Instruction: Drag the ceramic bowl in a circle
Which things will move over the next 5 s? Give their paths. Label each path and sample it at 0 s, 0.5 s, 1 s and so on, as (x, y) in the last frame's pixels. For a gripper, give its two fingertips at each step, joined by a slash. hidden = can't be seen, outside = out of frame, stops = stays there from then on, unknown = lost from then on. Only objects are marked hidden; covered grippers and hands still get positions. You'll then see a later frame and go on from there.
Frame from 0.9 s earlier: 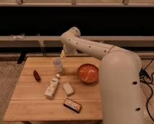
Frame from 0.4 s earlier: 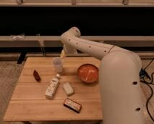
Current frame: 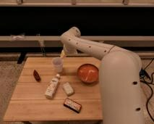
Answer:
orange ceramic bowl: (89, 74) (89, 74) (89, 74) (89, 74) (89, 74) (89, 74) (89, 74) (89, 74) (89, 74) (91, 74) (94, 75)
robot's right gripper: (76, 55)/(62, 60) (76, 55)/(62, 60) (76, 55)/(62, 60) (75, 55)/(62, 60) (75, 55)/(62, 60) (79, 57)/(66, 62) (84, 65)/(70, 70) (83, 74)/(69, 78) (88, 76)/(74, 79) (86, 80)/(77, 81) (83, 80)/(81, 80)

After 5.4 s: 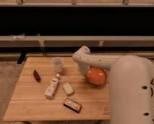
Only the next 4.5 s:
orange ceramic bowl: (96, 75) (87, 71) (78, 71) (81, 78) (87, 75) (92, 72) (87, 70) (82, 72) (84, 75) (86, 75)
robot's right gripper: (85, 76)/(84, 76) (79, 71)/(78, 71) (68, 73)/(68, 73) (70, 79)/(69, 79) (82, 78)/(81, 79) (84, 74)/(83, 74) (75, 70)/(75, 70) (71, 75)/(70, 76) (78, 77)/(70, 80) (83, 75)/(69, 79)

